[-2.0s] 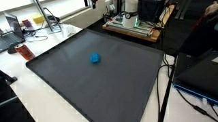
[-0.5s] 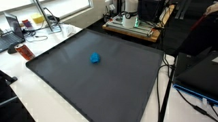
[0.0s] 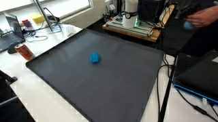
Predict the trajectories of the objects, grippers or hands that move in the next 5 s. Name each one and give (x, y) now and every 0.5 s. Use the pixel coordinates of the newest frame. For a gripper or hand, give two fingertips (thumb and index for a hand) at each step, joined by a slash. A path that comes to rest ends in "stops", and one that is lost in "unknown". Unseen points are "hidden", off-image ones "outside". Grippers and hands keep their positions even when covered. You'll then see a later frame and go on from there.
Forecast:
teal scoop with black block handle: (189, 16) (153, 11) (116, 7) (116, 6) (116, 5) (116, 4) (118, 4) (120, 4) (121, 5) (120, 7) (119, 7)
human hand on the left: (188, 17)/(185, 19) (152, 11)/(151, 14) (116, 5)/(116, 9) (115, 4)/(117, 7) (114, 2)/(117, 5) (114, 1)/(117, 4) (114, 1)/(118, 4) outside outside outside outside

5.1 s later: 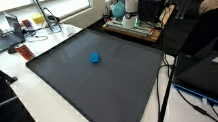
teal scoop with black block handle: (119, 7) (116, 12) (114, 17) (99, 27) (85, 41) (83, 49) (83, 51) (83, 52) (81, 51) (79, 49) (76, 48)
human hand on the right: outside outside outside (186, 6)/(178, 15) (185, 10)/(178, 18) (183, 14)/(177, 22) outside outside outside outside outside
gripper: outside (120, 5)/(128, 6) (115, 14)/(123, 15) (94, 17)/(102, 19) (79, 37)/(86, 40) (80, 44)/(86, 48) (79, 47)/(85, 51) (80, 47)/(85, 51) (77, 45)/(82, 48) (73, 44)/(77, 45) (71, 45)/(74, 45)

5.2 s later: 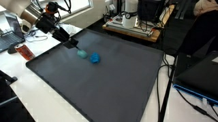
teal scoop with black block handle: (75, 47) (74, 46) (72, 45) (72, 46) (72, 48) (73, 47) (76, 43) (79, 42) (83, 44) (87, 46) (89, 47)
gripper: (71, 45)/(74, 44) (70, 43)/(72, 42) (69, 43)/(70, 41) (69, 44)/(71, 42) (69, 47)/(71, 45) (70, 45)/(72, 42) (75, 39)/(77, 36) (79, 40)/(82, 37) (81, 41)/(84, 39) (87, 43)/(91, 42) (89, 44)/(93, 43)

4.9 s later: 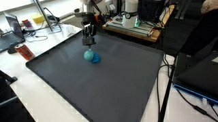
teal scoop with black block handle: (89, 47) (90, 48) (91, 47) (92, 47) (92, 46) (88, 43) (83, 40) (78, 37) (78, 36) (77, 32) (87, 37)
gripper: (88, 44)/(92, 43) (90, 44)/(94, 43) (90, 44)/(94, 43) (90, 44)/(95, 43) (92, 42)/(97, 42) (92, 40)/(98, 41) (86, 36)/(91, 37) (79, 32)/(84, 34) (79, 32)/(84, 34) (77, 27)/(81, 30) (87, 29)/(91, 33)

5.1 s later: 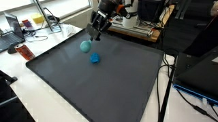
teal scoop with black block handle: (90, 38) (96, 44) (98, 46) (106, 47) (105, 49) (101, 49) (95, 46) (89, 43) (88, 44) (91, 45) (93, 46)
gripper: (91, 32)/(96, 36) (98, 38)/(102, 43) (99, 39)/(103, 44) (108, 41)/(113, 47) (109, 43)/(113, 49) (104, 43)/(108, 49) (98, 39)/(102, 46) (91, 37)/(94, 43) (87, 37)/(91, 42) (92, 40)/(96, 44) (93, 40)/(96, 45)

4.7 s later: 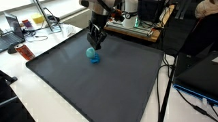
teal scoop with black block handle: (93, 46) (93, 46) (94, 45) (96, 44) (98, 43) (97, 43) (96, 44) (94, 45) (94, 46) stops
human hand on the right: outside outside outside outside outside outside outside outside outside (201, 5)/(201, 14) (203, 8)/(199, 16)
gripper: (92, 40)/(96, 45) (92, 40)/(96, 45) (93, 38)/(96, 43) (96, 38)/(99, 43) (97, 38)/(101, 42) (96, 38)/(100, 42) (93, 37)/(98, 41) (94, 40)/(98, 44) (93, 41)/(97, 45) stops

